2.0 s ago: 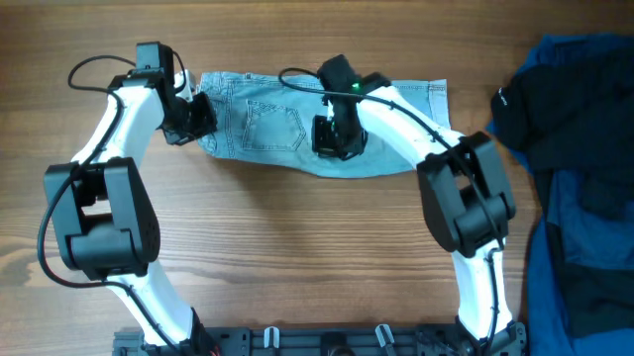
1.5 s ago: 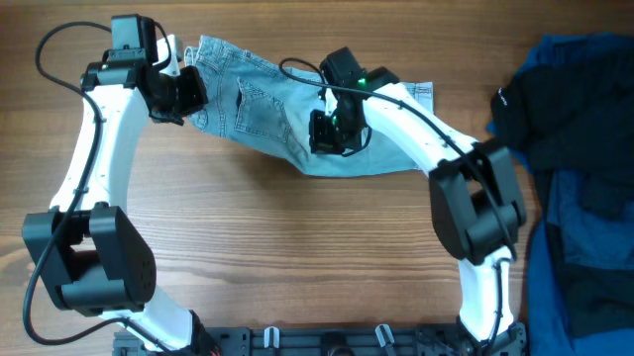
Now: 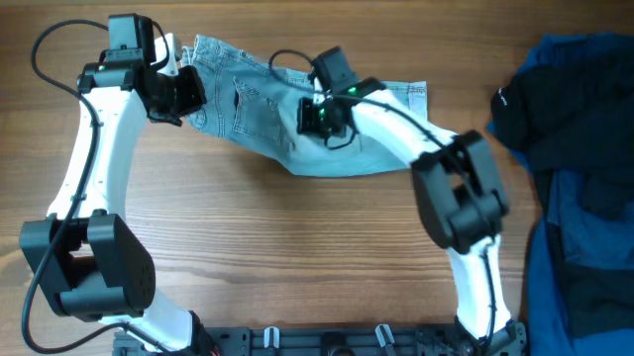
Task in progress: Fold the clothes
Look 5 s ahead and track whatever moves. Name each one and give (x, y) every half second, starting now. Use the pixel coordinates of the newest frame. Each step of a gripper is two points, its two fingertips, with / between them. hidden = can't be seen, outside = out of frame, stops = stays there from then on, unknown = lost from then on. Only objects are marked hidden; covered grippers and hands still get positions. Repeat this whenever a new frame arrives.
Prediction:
light blue denim shorts: (304, 113) (303, 113) (302, 113) (302, 113) (302, 113) (298, 110) (287, 107) (287, 110) (301, 114) (311, 117) (314, 118)
robot's left gripper: (200, 99)/(201, 99) (200, 99)/(201, 99) (200, 99)/(201, 98) (200, 99)/(201, 99) (200, 100)/(201, 99) (198, 98)/(199, 98) (188, 82)/(189, 81) (200, 82)/(201, 82) (230, 83)/(232, 83) (247, 86)/(249, 86) (248, 87)/(249, 86)
robot's right gripper: (299, 128)/(300, 129) (300, 83)/(301, 83) (288, 110)/(288, 110) (293, 78)/(293, 78) (291, 88)/(292, 88) (311, 101)/(312, 101) (263, 134)/(263, 134) (306, 113)/(306, 113) (400, 131)/(401, 131) (407, 154)/(407, 154) (405, 126)/(405, 126)

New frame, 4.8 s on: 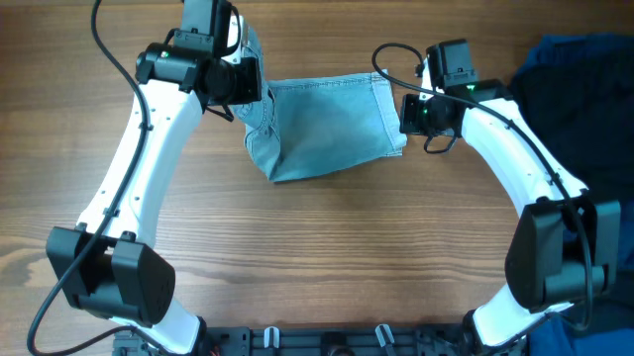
light blue denim shorts: (314, 118) (313, 118) (321, 119) (333, 121) (337, 120) (341, 120) (344, 121) stops
robot's left gripper: (247, 86)/(249, 86) (248, 86)/(249, 86) (288, 92)/(289, 92) (325, 91)/(326, 91) (342, 95)/(344, 95) (349, 98)/(350, 98) (359, 114)/(371, 115) (326, 88)/(329, 88) (307, 94)/(308, 94) (306, 69)/(307, 68) (284, 71)/(284, 71)
robot's right gripper: (409, 121)/(410, 121) (400, 142)/(400, 142) (400, 148)/(400, 148) (395, 149)/(395, 149) (390, 148)/(390, 148) (390, 148)/(391, 148) (403, 144)/(403, 145) (435, 96)/(435, 96) (398, 153)/(399, 153) (382, 110)/(382, 110) (307, 123)/(307, 123)

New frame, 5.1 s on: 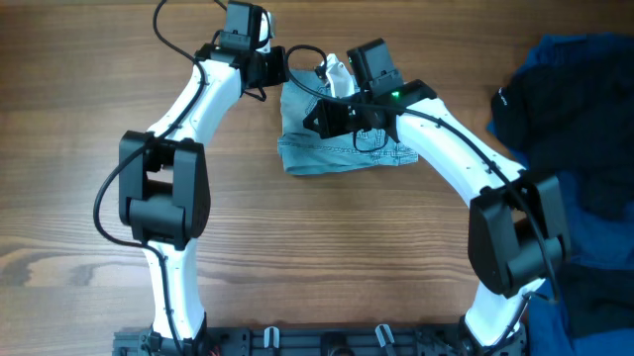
light blue denim shorts: (348, 123) (348, 123) (345, 130) (345, 140) (345, 140) (348, 135) (352, 131) stops
robot's left gripper: (281, 69)/(282, 69) (284, 83)/(285, 83) (287, 88)/(287, 88) (280, 77)/(280, 77) (307, 59)/(307, 59) (306, 90)/(306, 90) (292, 129)/(292, 129) (278, 96)/(297, 95) (270, 123)/(290, 125) (269, 135)/(288, 137) (275, 125)/(296, 127)
robot's right gripper: (305, 123)/(305, 123) (301, 124)/(301, 124) (295, 179)/(295, 179) (297, 153)/(297, 153) (372, 184)/(372, 184) (394, 183)/(395, 183) (405, 90)/(406, 90) (402, 160)/(413, 162) (365, 194)/(383, 196) (362, 193)/(380, 196) (414, 138)/(425, 141)

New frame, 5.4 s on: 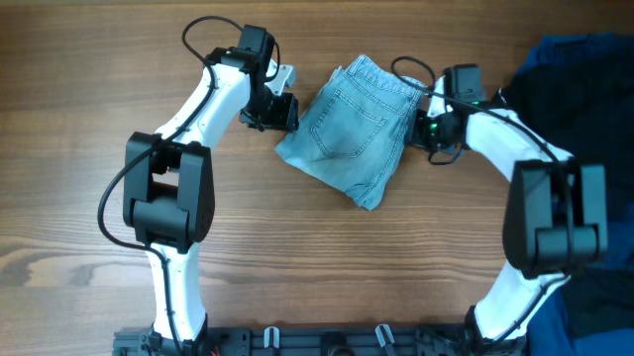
light blue denim shorts: (353, 130) (336, 120) (335, 119) (336, 119) (338, 118) (340, 118) (345, 117) (354, 115) (362, 113) stops
robot's left gripper: (275, 124)/(296, 126) (280, 123)/(295, 125) (254, 133)/(278, 129) (259, 155)/(282, 150) (267, 161)/(285, 158) (275, 156)/(280, 155) (284, 151)/(284, 151) (288, 146)/(288, 146) (280, 107)/(287, 106) (320, 81)/(321, 81) (313, 97)/(313, 97)
robot's right gripper: (408, 138)/(408, 138) (389, 99)/(398, 100) (393, 157)/(409, 160) (365, 172)/(385, 175) (363, 177)/(383, 180) (370, 176)/(372, 176) (386, 176)/(388, 176) (402, 165)/(404, 165) (407, 123)/(410, 122) (404, 143)/(404, 143) (413, 125)/(413, 125)

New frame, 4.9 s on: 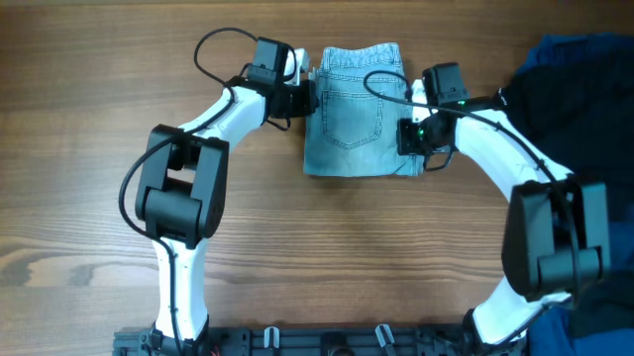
light blue denim shorts: (362, 113) (362, 113) (360, 113) (297, 107) (276, 107) (271, 107) (271, 106) (269, 106) (206, 97) (158, 93) (158, 93)
robot's left gripper: (316, 101)/(316, 101) (321, 41)/(332, 42) (326, 92)/(334, 92) (244, 94)/(249, 93) (195, 90)/(231, 77) (222, 112)/(246, 99) (328, 79)/(328, 79) (331, 116)/(331, 116) (259, 121)/(259, 121) (205, 120)/(205, 120) (215, 63)/(215, 63)
robot's right gripper: (404, 142)/(404, 142) (448, 91)/(493, 100) stops

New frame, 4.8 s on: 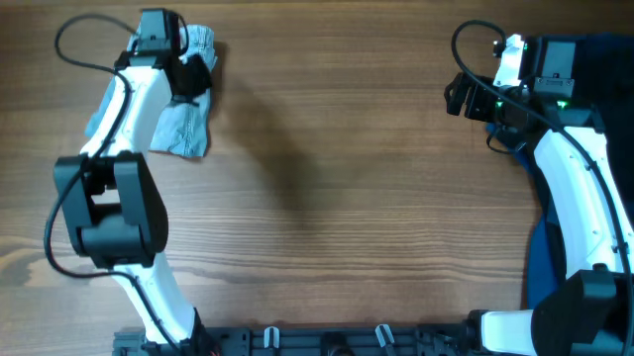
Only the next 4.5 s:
light blue denim shorts: (158, 93) (158, 93) (157, 93) (130, 91) (119, 89) stops
robot's left gripper: (199, 83)/(199, 83) (224, 69)/(224, 69) (209, 79)/(210, 79) (167, 70)/(167, 70) (158, 57)/(160, 57) (131, 89)/(133, 88) (150, 119)/(150, 119) (141, 115)/(144, 114) (158, 140)/(158, 140) (112, 74)/(134, 57)

